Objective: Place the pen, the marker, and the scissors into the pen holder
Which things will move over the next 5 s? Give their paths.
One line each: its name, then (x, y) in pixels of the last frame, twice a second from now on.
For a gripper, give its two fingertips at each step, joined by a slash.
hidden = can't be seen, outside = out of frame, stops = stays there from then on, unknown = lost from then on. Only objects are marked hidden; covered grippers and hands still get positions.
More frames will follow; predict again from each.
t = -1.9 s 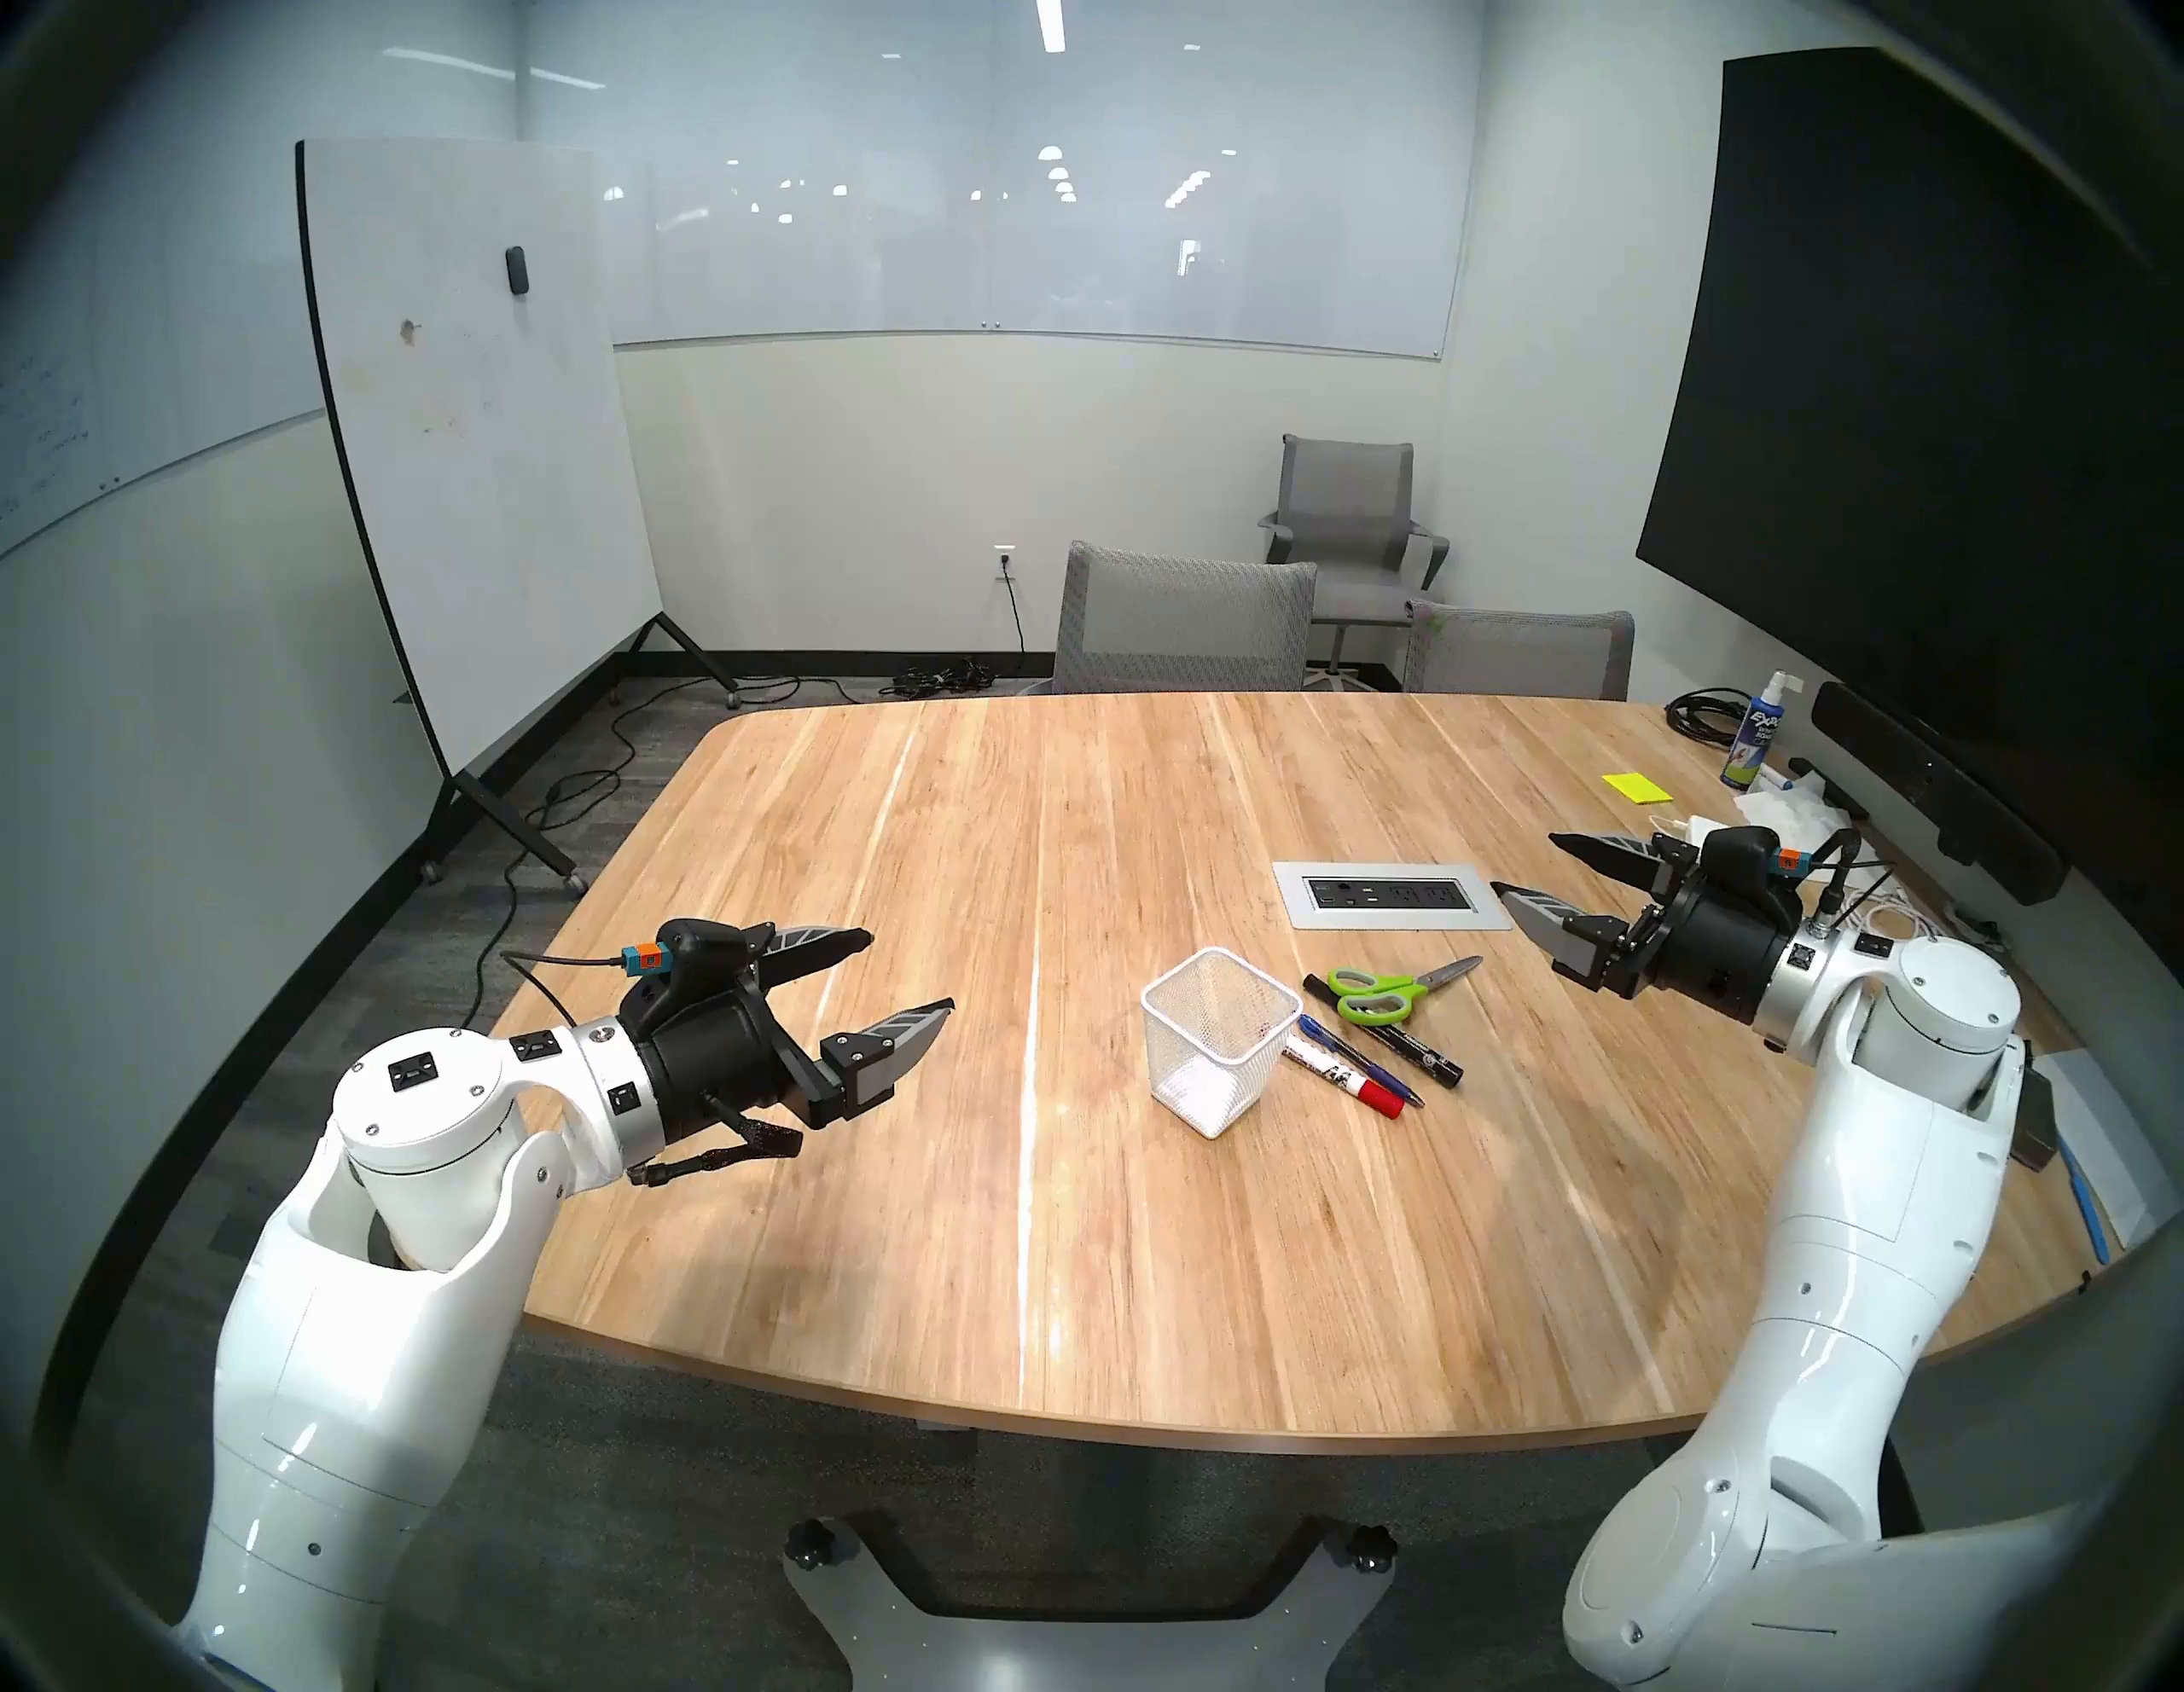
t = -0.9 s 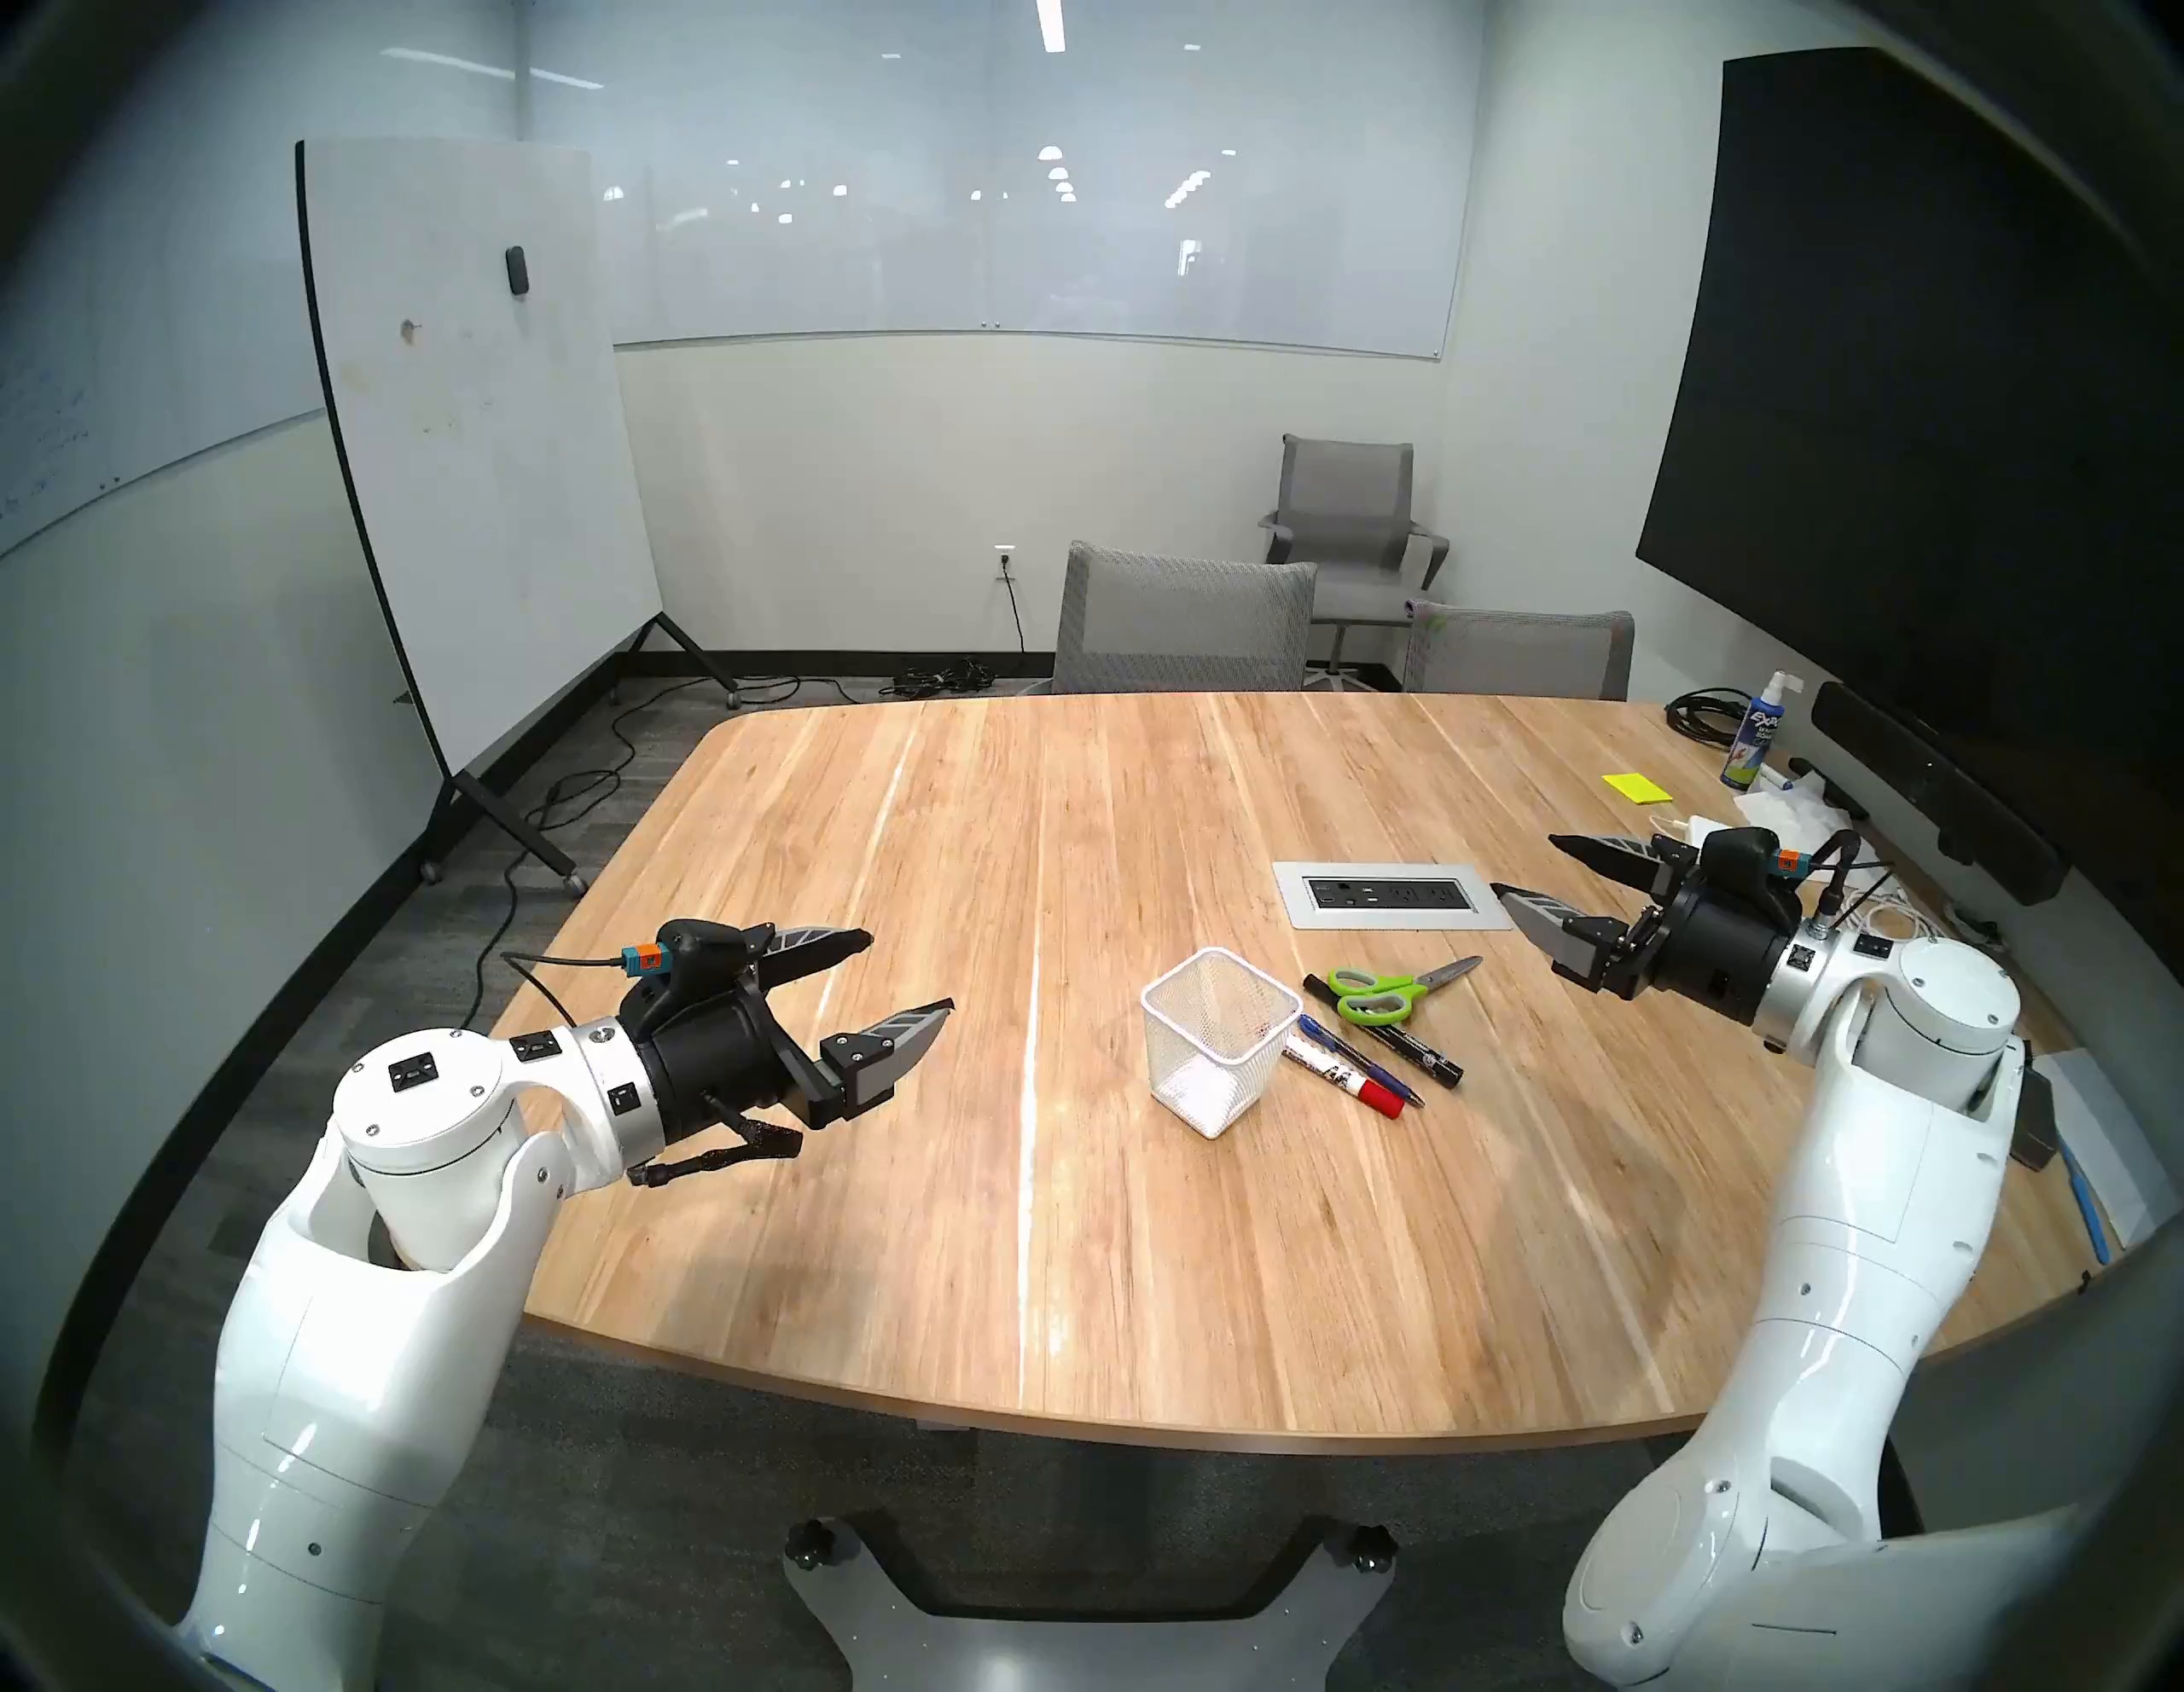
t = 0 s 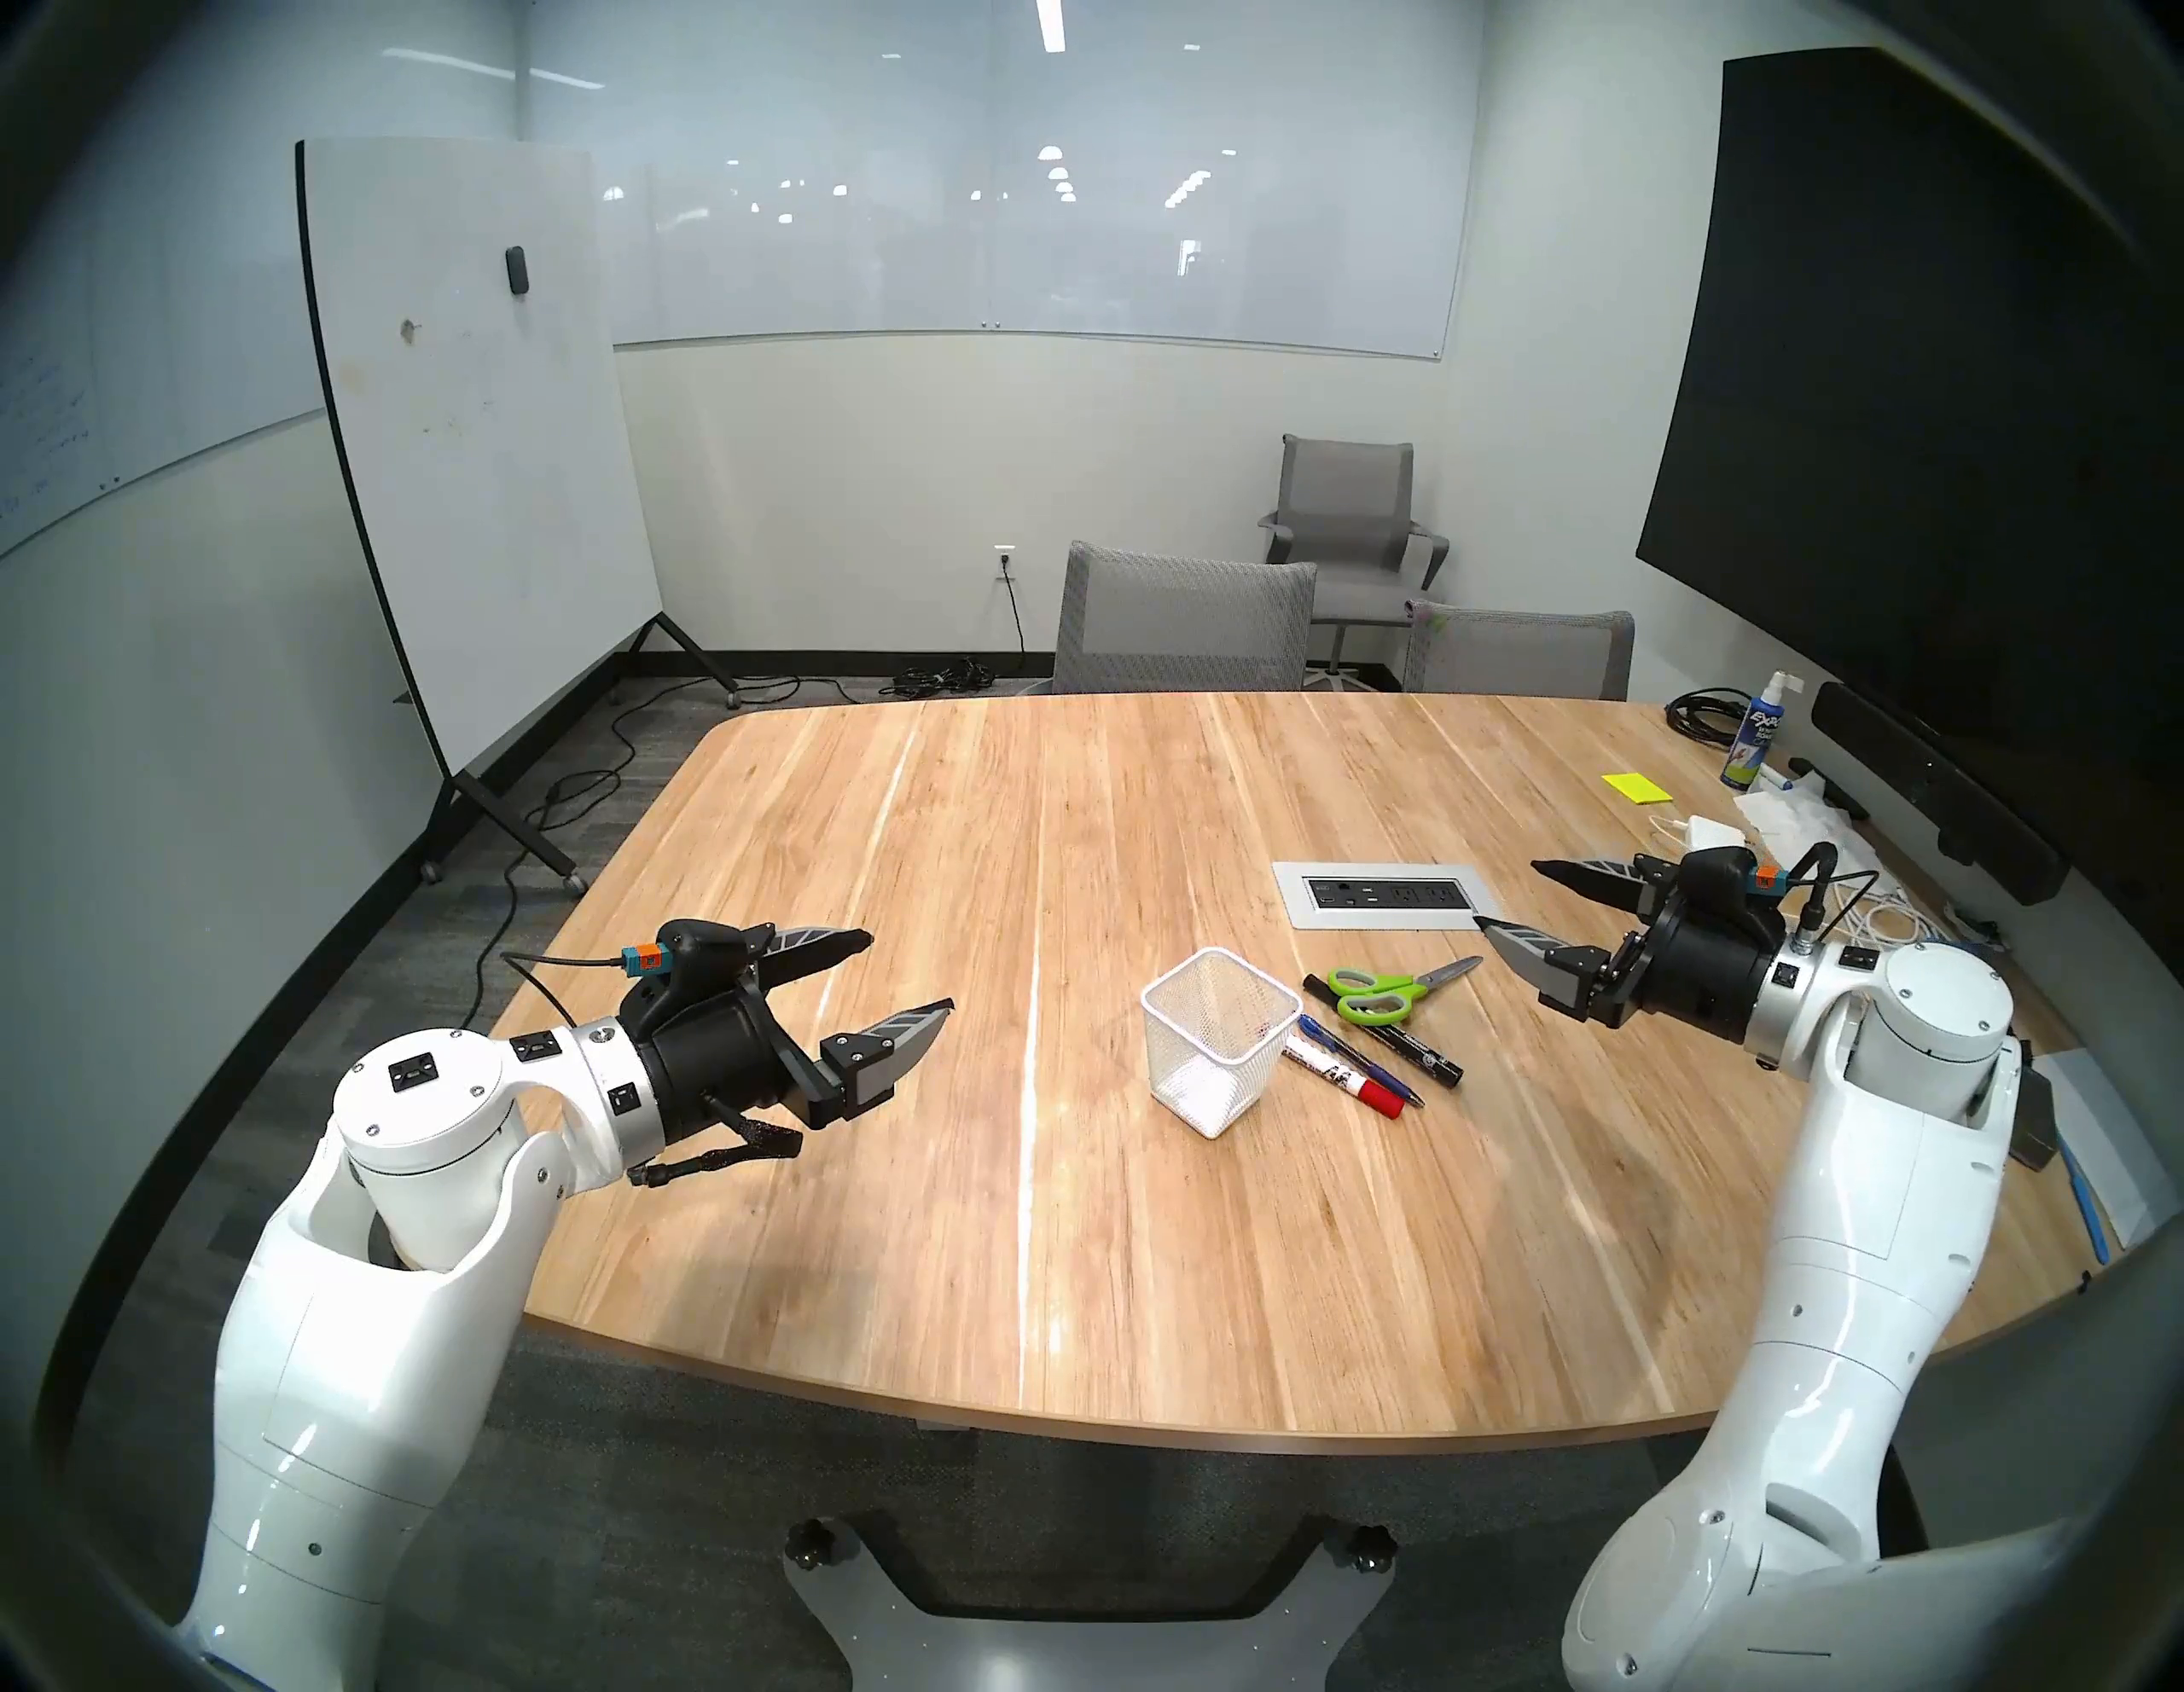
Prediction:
robot's right gripper: (1539, 867)/(1483, 918) (1535, 887)/(1478, 940) (1523, 913)/(1469, 968) (1529, 943)/(1477, 999) (1506, 975)/(1456, 1037) (1478, 1010)/(1430, 1074) (1469, 1038)/(1419, 1099) (1471, 1039)/(1419, 1094) (1458, 1043)/(1408, 1100) (1435, 1060)/(1389, 1120) (1424, 1082)/(1381, 1141)

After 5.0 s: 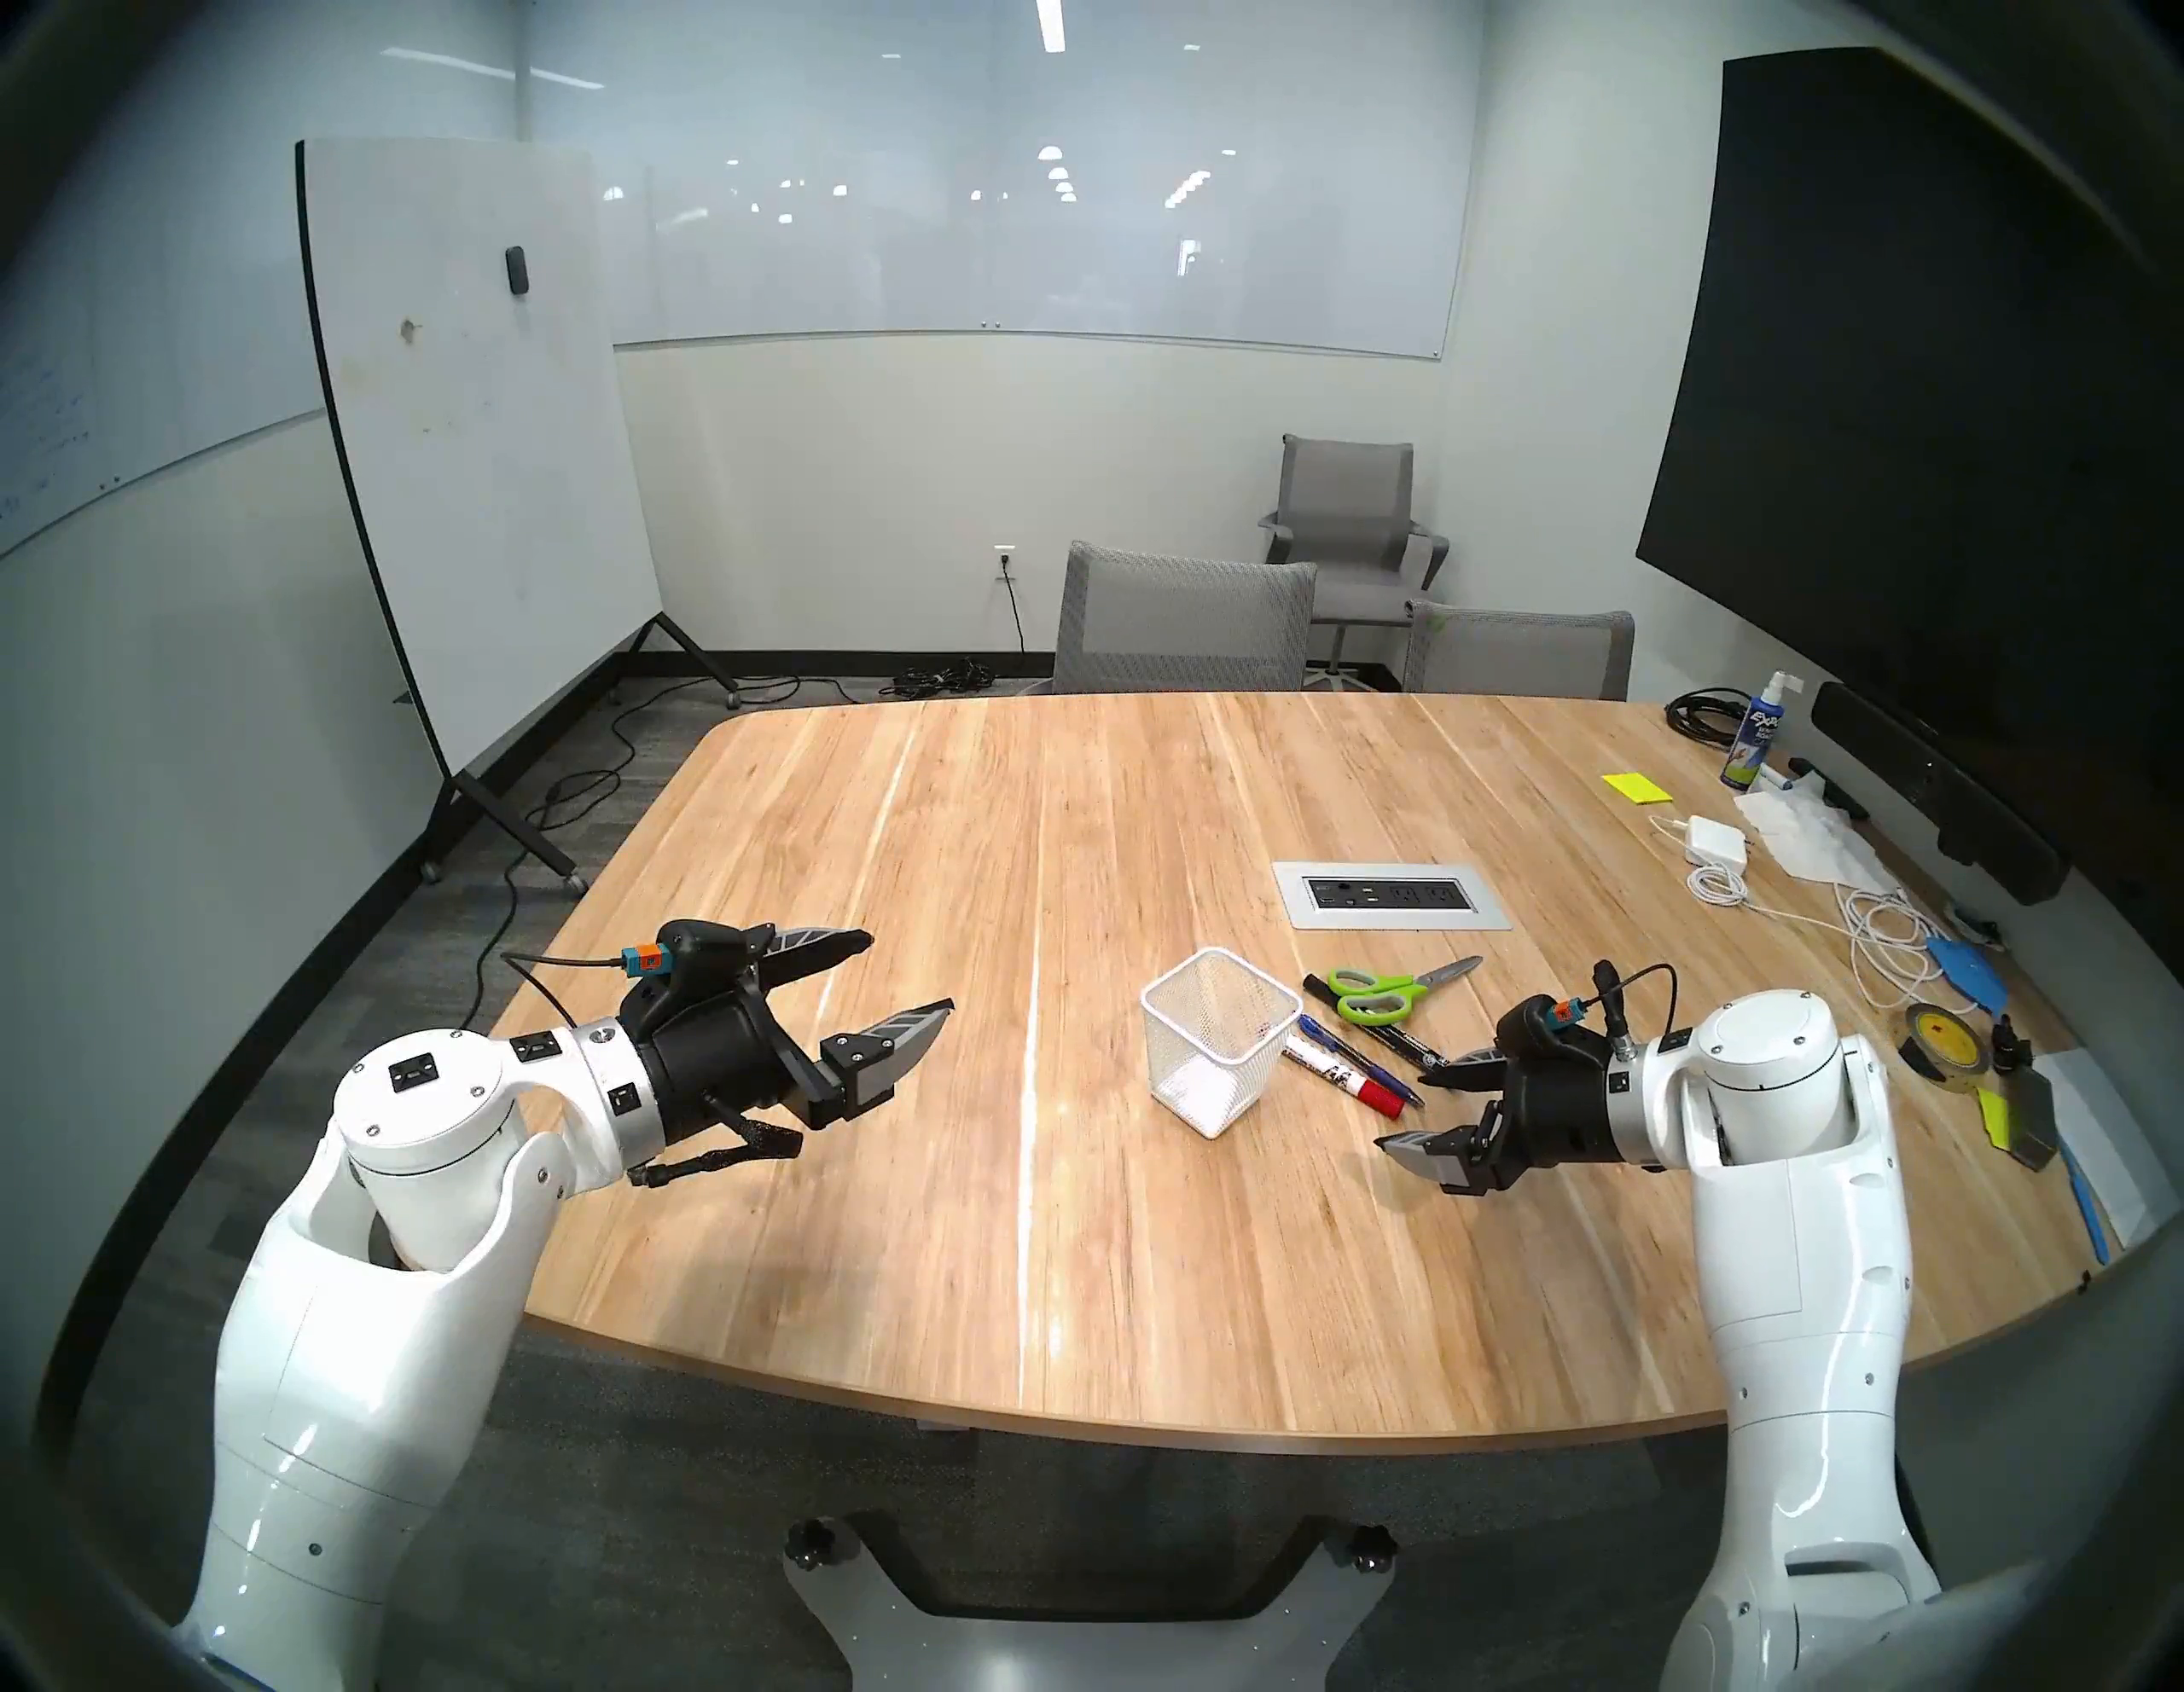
robot's right gripper: (1424, 1082)/(1381, 1141) (1419, 1068)/(1375, 1127) (1408, 1066)/(1363, 1123) (1404, 1082)/(1358, 1137) (1403, 1079)/(1357, 1134) (1401, 1081)/(1354, 1136) (1395, 1080)/(1348, 1136) (1393, 1082)/(1345, 1139) (1378, 1100)/(1362, 1118) (1375, 1102)/(1370, 1107) (1404, 1091)/(1399, 1096)

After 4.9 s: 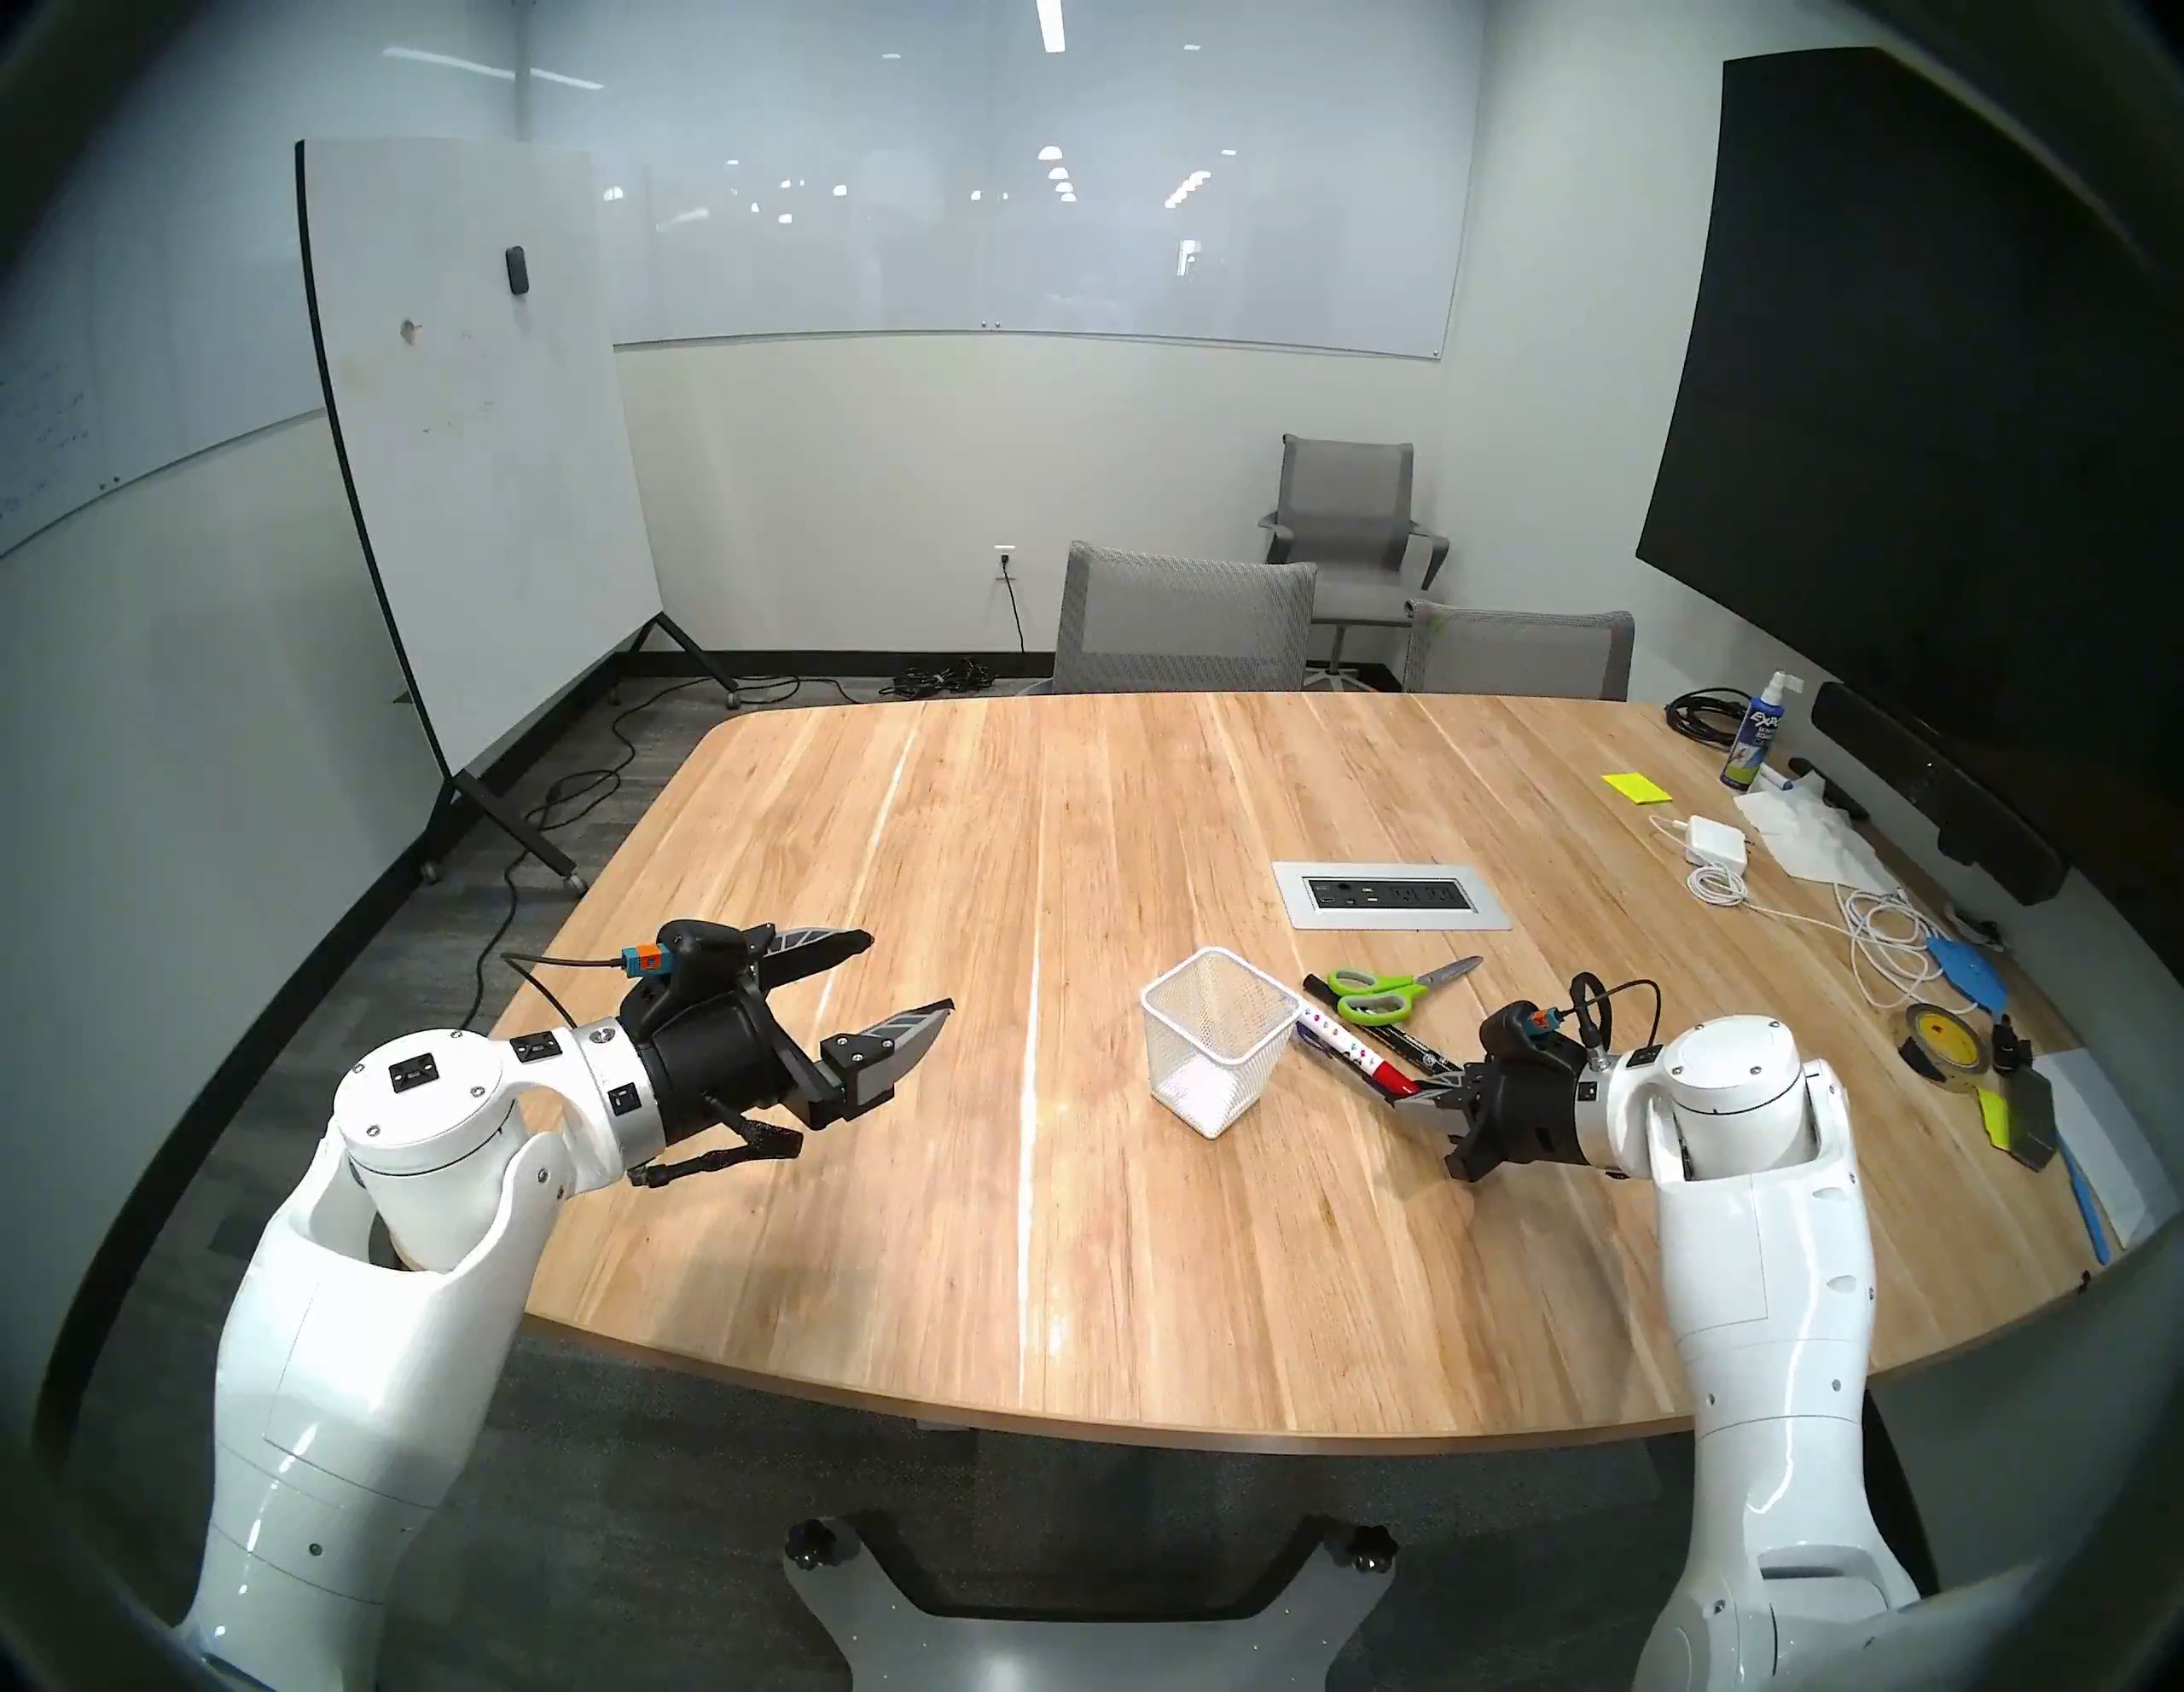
red-capped white marker: (1355, 1054) (1364, 1026) (1376, 998) (1398, 975) (1420, 952) (1417, 920) (1431, 894) (1443, 877) (1440, 853) (1457, 836) (1443, 832)
blue ballpoint pen: (1358, 1064) (1368, 1043) (1379, 1022) (1399, 997) (1420, 972) (1419, 943) (1430, 916) (1440, 897) (1437, 873) (1454, 853) (1440, 849)
robot's right gripper: (1398, 1095)/(1393, 1100) (1418, 1073)/(1414, 1077) (1424, 1052)/(1419, 1057) (1445, 1035)/(1440, 1040) (1466, 1013)/(1461, 1018) (1462, 988)/(1457, 993) (1486, 956)/(1481, 961) (1492, 942)/(1487, 947) (1495, 913)/(1491, 920) (1512, 893)/(1508, 900) (1503, 883)/(1499, 891)

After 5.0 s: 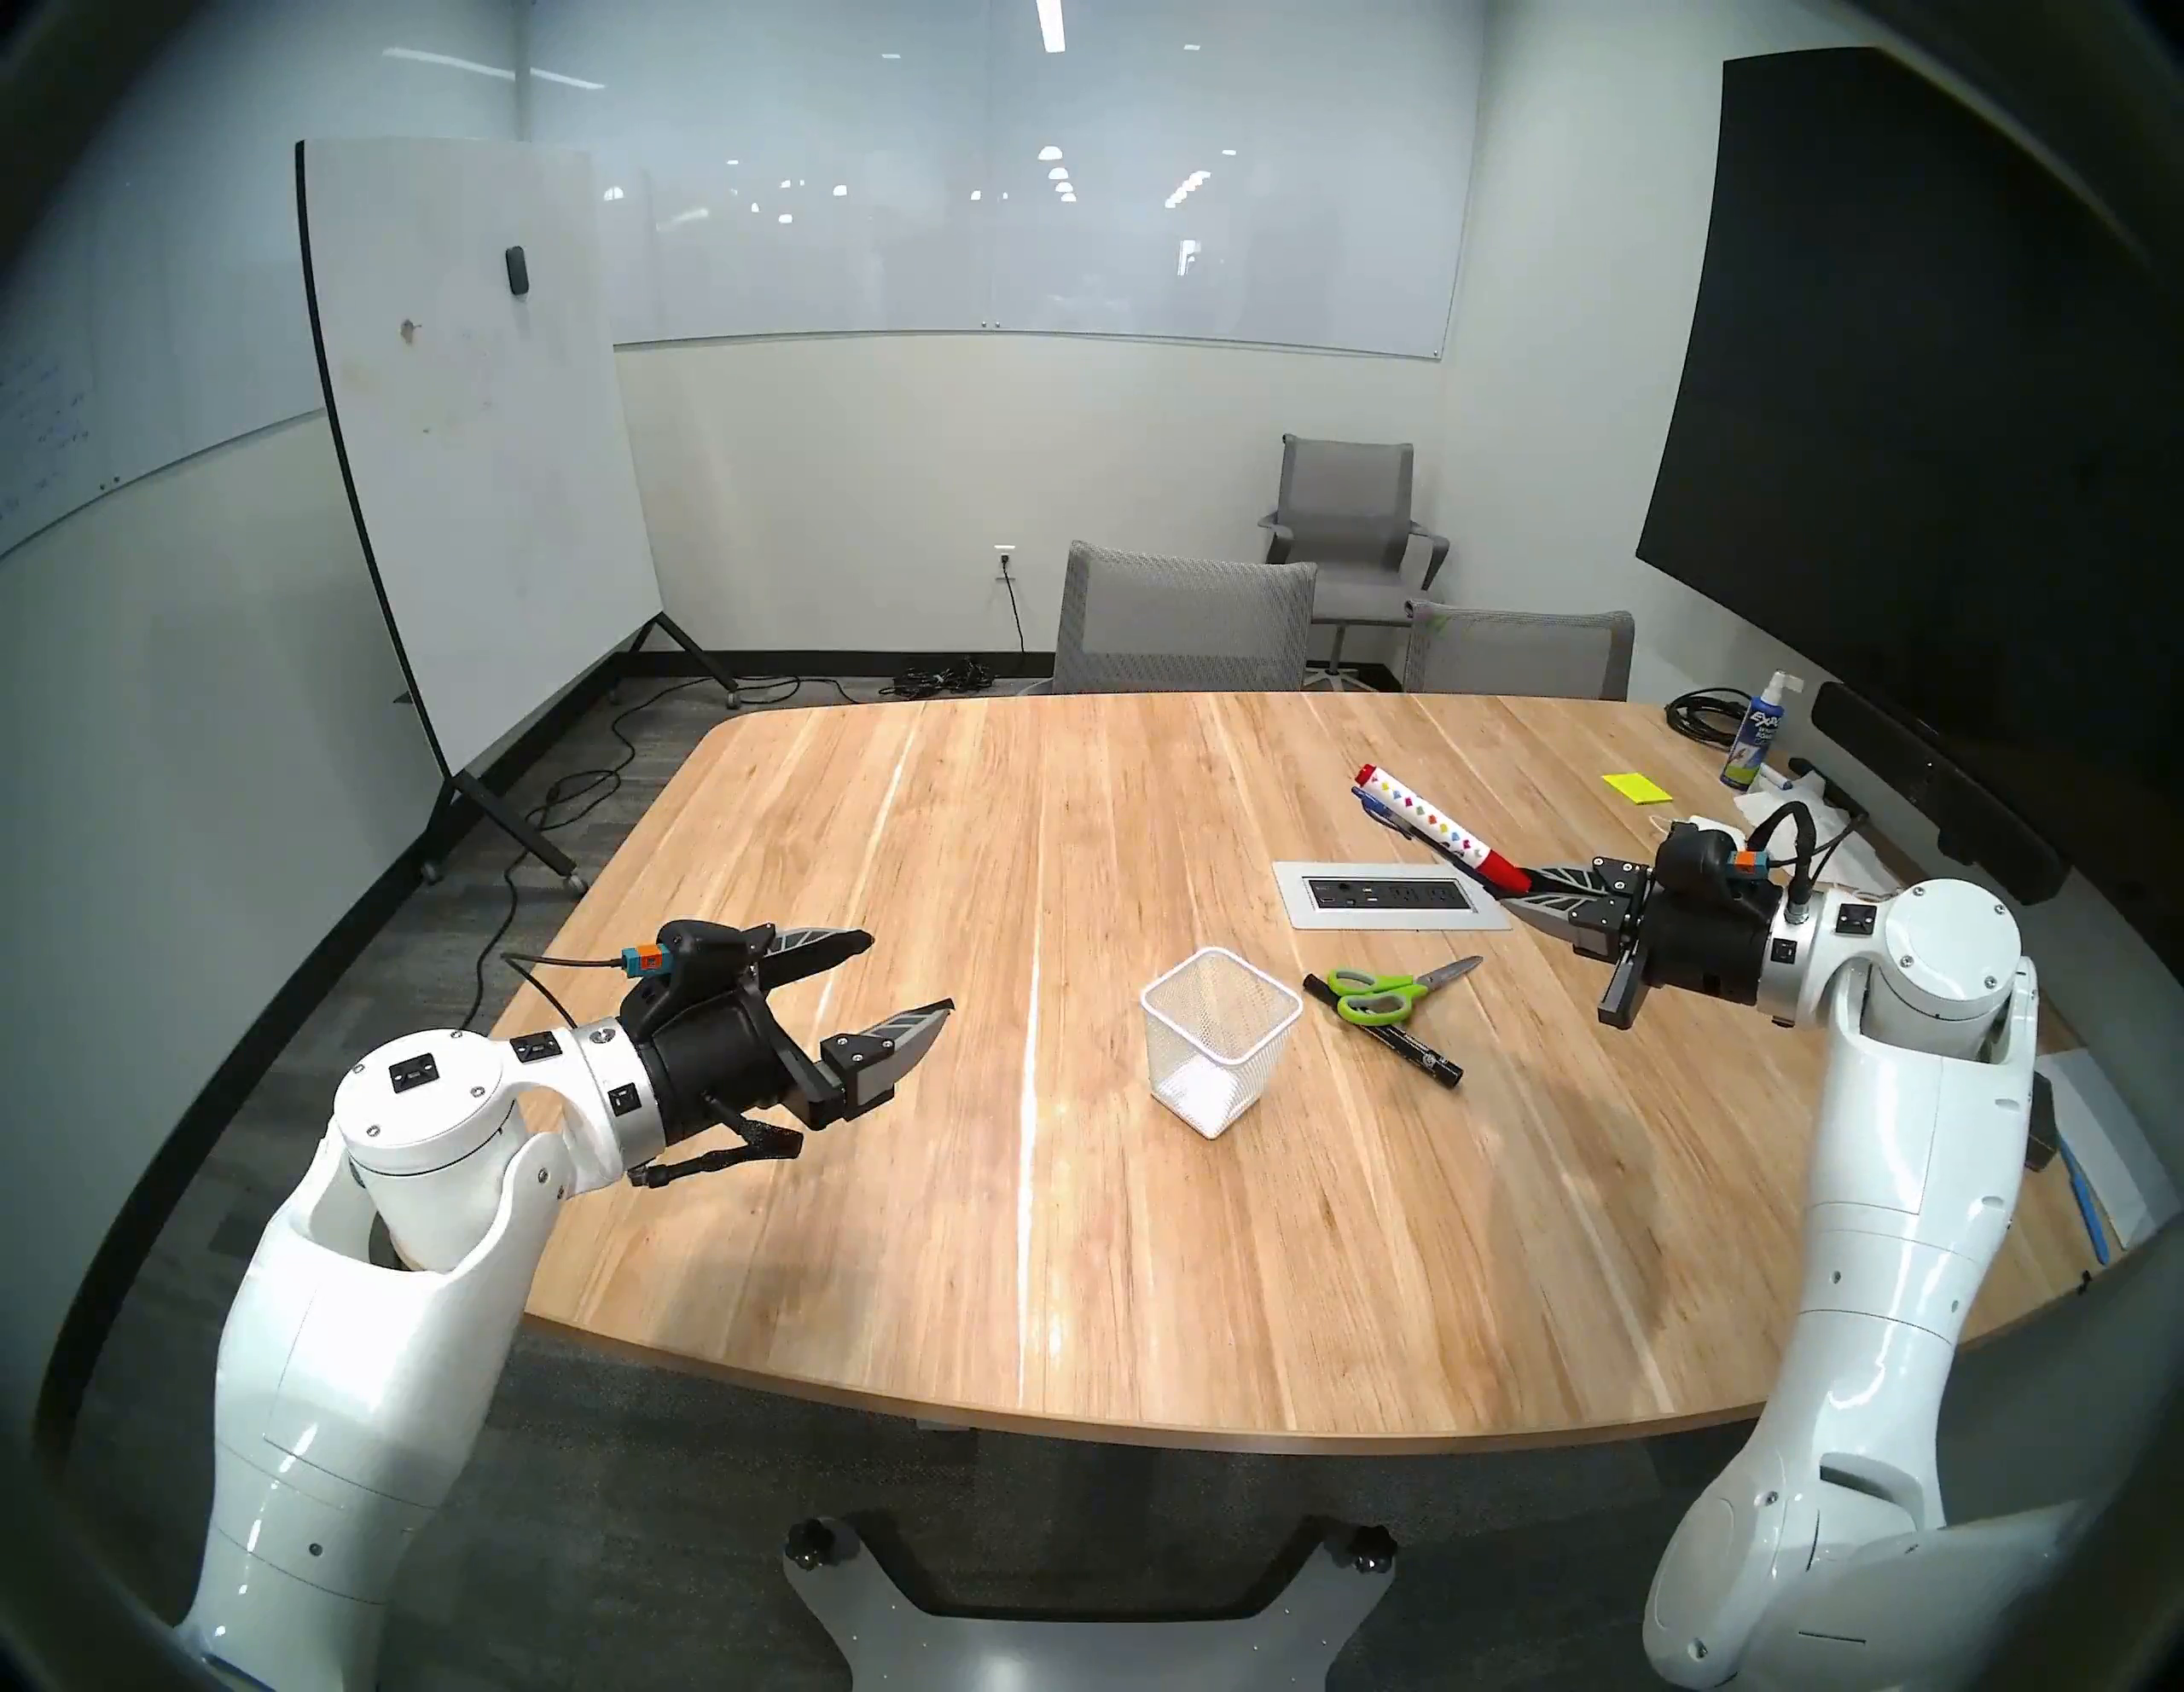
red-capped white marker: (1443, 832) (1447, 836) (1446, 838) (1426, 831) (1405, 824) (1386, 822) (1365, 826) (1365, 805) (1351, 808) (1351, 820) (1353, 832)
blue ballpoint pen: (1440, 849) (1446, 853) (1447, 854) (1429, 845) (1410, 836) (1392, 832) (1368, 829) (1365, 802) (1348, 798) (1348, 808) (1349, 817)
robot's right gripper: (1503, 883)/(1499, 891) (1514, 881)/(1510, 890) (1513, 885)/(1509, 894) (1481, 866)/(1477, 876) (1467, 855)/(1463, 864) (1457, 854)/(1453, 864) (1440, 850)/(1437, 860) stops

